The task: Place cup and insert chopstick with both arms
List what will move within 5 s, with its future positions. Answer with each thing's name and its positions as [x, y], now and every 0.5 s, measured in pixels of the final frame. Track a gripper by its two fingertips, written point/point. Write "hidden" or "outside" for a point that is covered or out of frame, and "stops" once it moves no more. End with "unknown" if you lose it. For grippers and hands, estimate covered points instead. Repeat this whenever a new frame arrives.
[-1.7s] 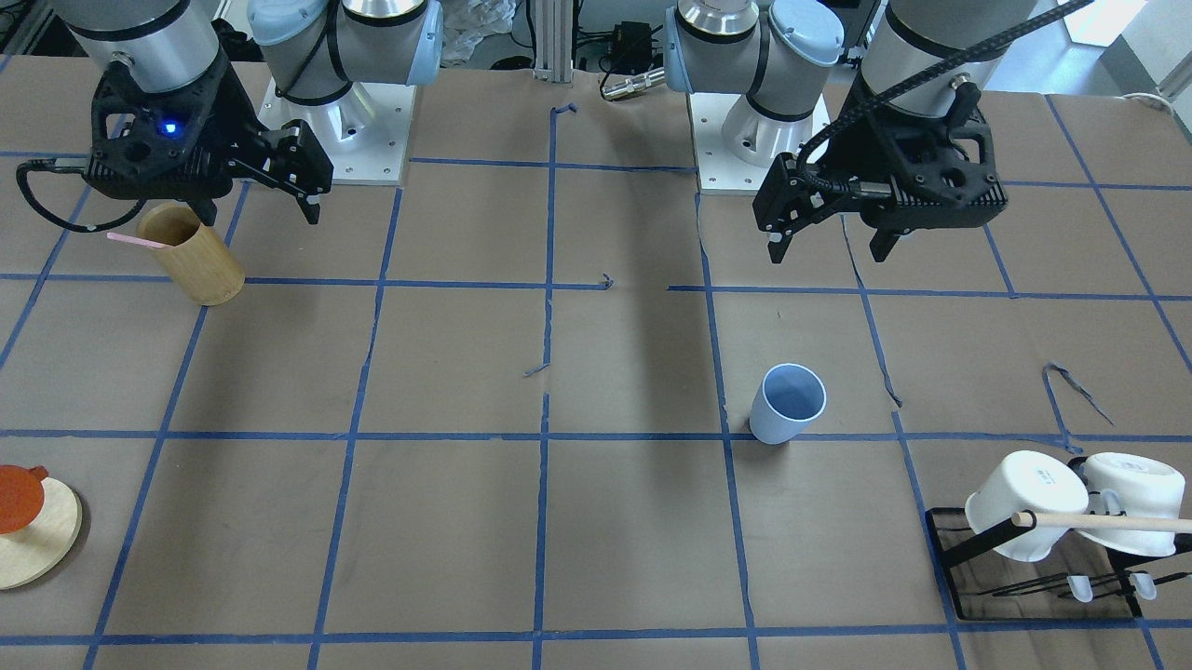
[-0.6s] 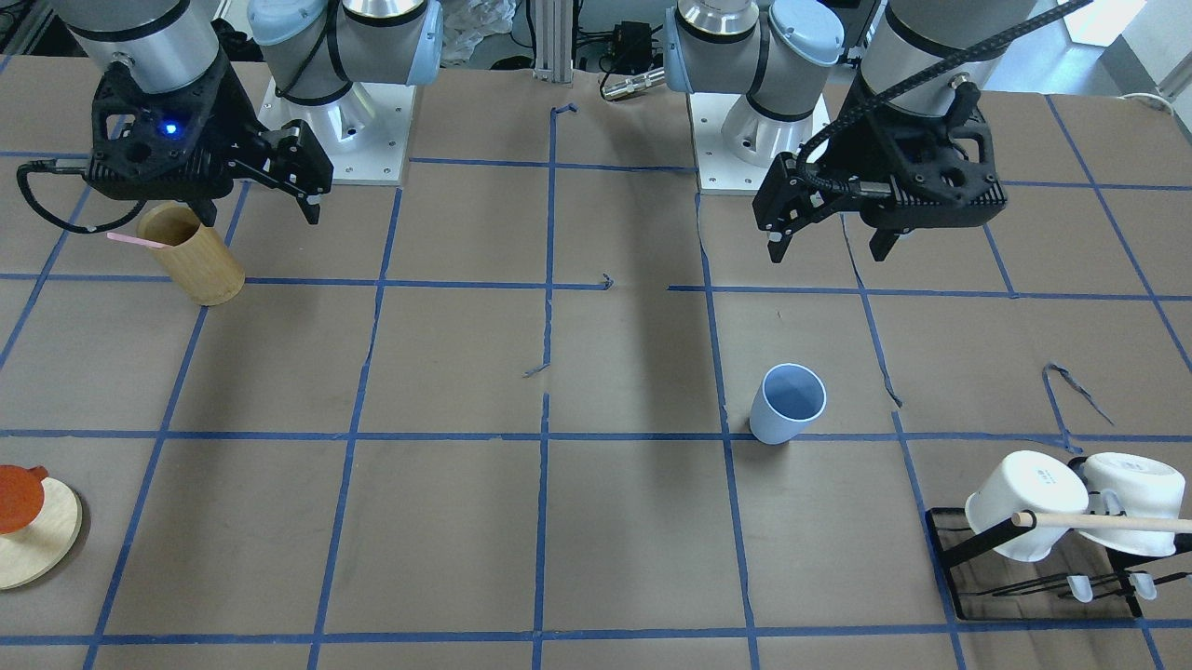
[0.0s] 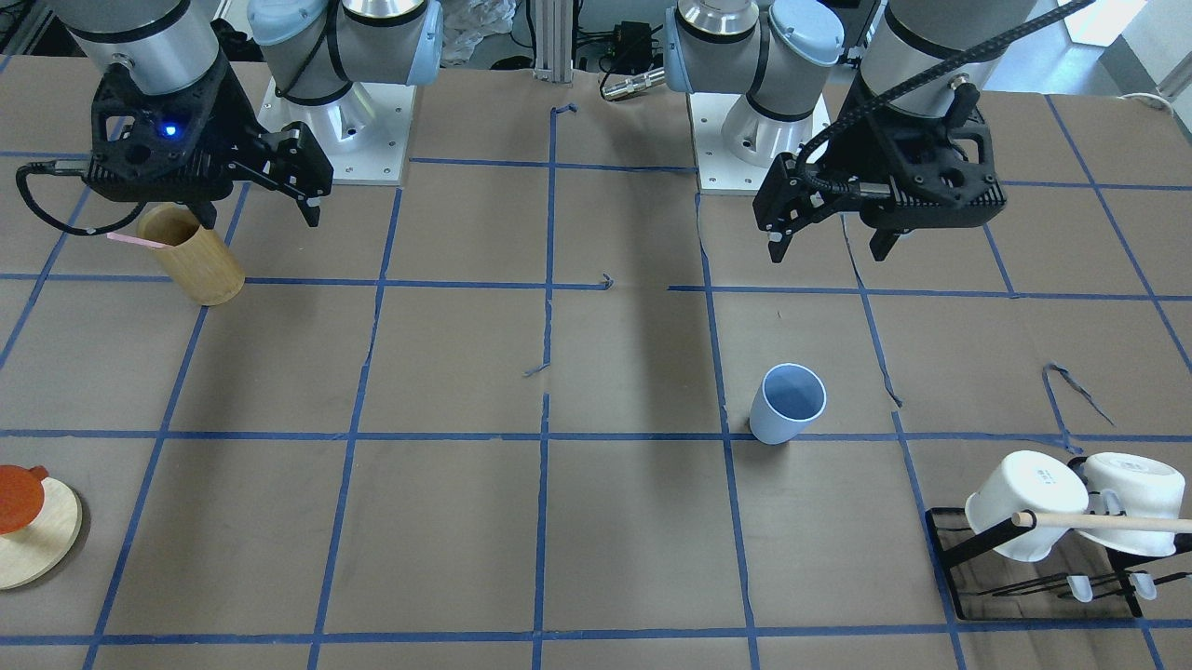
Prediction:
light blue cup: [788, 402] [788, 402] [788, 402] [788, 402] [788, 402] [788, 402] [788, 402] [785, 400] [782, 399] [733, 409] [646, 429]
robot's left gripper: [870, 254]/[778, 257] [870, 254]/[778, 257] [871, 254]/[779, 257] [917, 259]/[825, 260] [963, 316]/[883, 319] [926, 357]/[853, 361] [882, 367]/[812, 371] [852, 378]/[792, 381] [821, 386]/[802, 387] [785, 396]/[782, 396] [660, 410]/[657, 410]
robot's right gripper: [313, 220]/[218, 222] [312, 221]/[217, 223] [309, 222]/[215, 223] [303, 225]/[208, 225] [230, 231]/[132, 231] [138, 232]/[43, 235] [101, 239]/[13, 248] [126, 238]/[43, 248] [150, 238]/[76, 249] [154, 241]/[107, 248] [147, 242]/[126, 245]

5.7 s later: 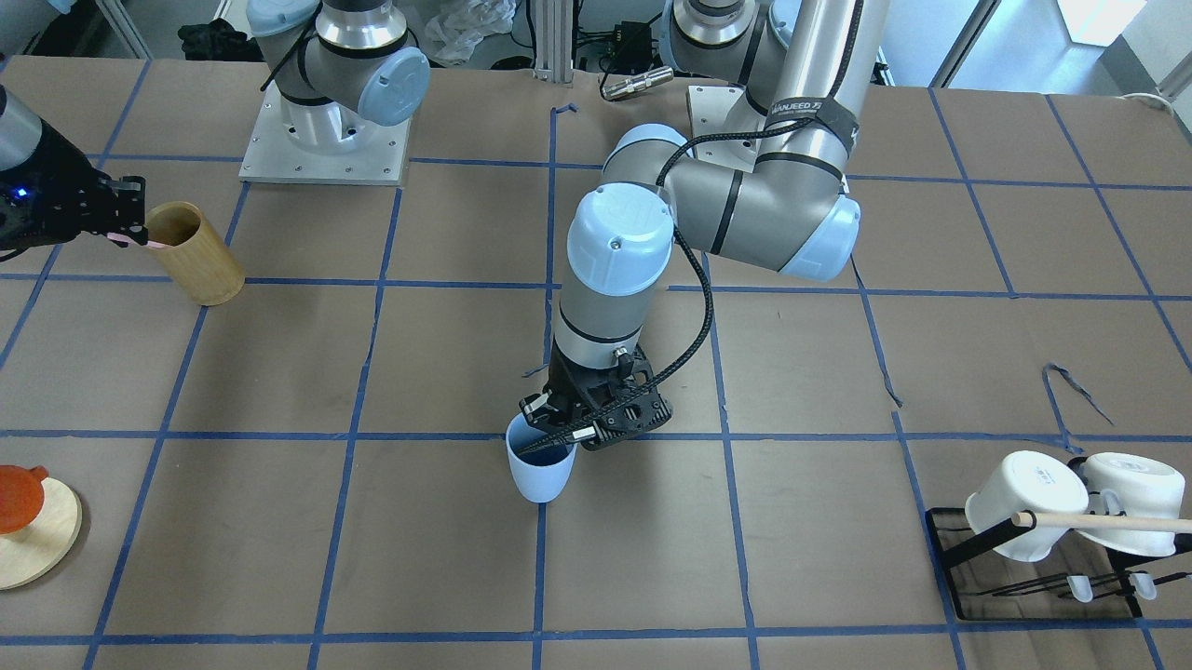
pink chopstick: [155, 246] [135, 239] [117, 236] [101, 234] [93, 235] [248, 301] [404, 366] [512, 400] [521, 424] [514, 439] [507, 454]
robot's left gripper: [572, 436]/[569, 437] [563, 438]/[560, 439] [566, 439]/[562, 440] [586, 430]/[550, 443] [670, 408]/[618, 422] [752, 357]/[694, 366] [826, 307]/[759, 311] [844, 262]/[757, 266] [844, 251]/[756, 253] stops
robot's right gripper: [145, 238]/[128, 240] [117, 232]/[110, 233] [76, 220]/[68, 221] [22, 201]/[14, 202] [53, 215]/[44, 215] [191, 292]/[181, 292] [389, 368]/[380, 368] [510, 375]/[500, 375] [517, 398]/[508, 398] [518, 399]/[506, 399] [526, 378]/[450, 378]

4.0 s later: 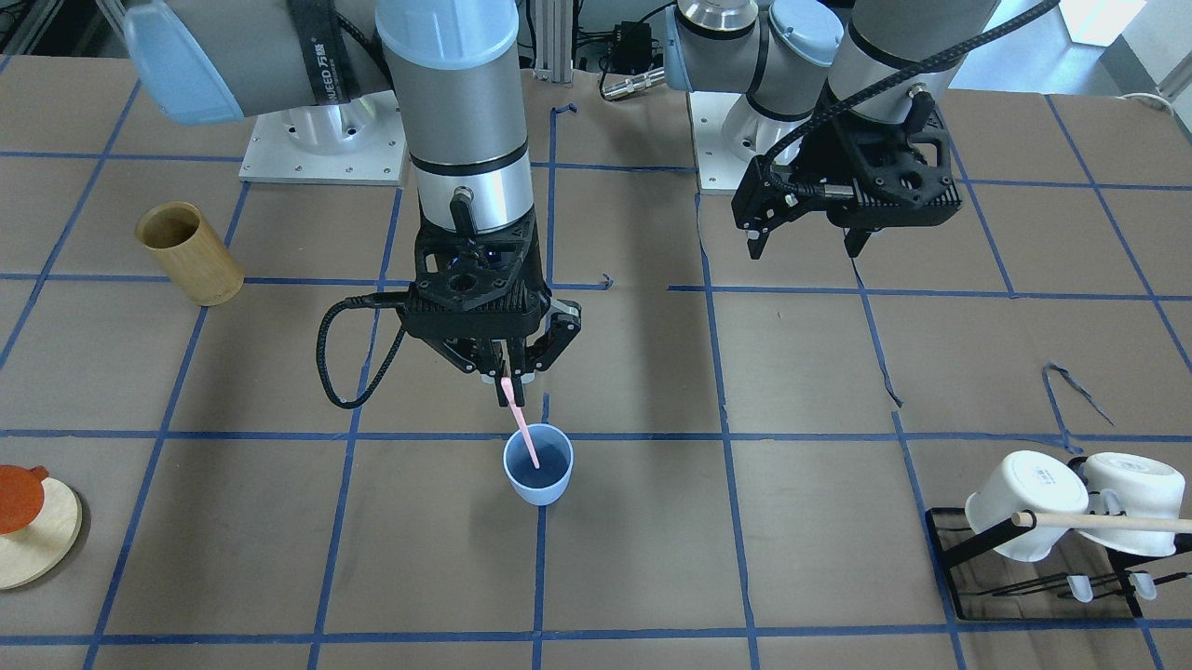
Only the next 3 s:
pink chopstick: [521, 423] [514, 437] [507, 452] [500, 467] stops
robot's right gripper: [517, 397]/[508, 397] [516, 398]/[508, 399] [528, 380]/[457, 381] [429, 330]/[328, 328] [329, 270]/[227, 275] [297, 213]/[200, 220] [300, 201]/[203, 206]

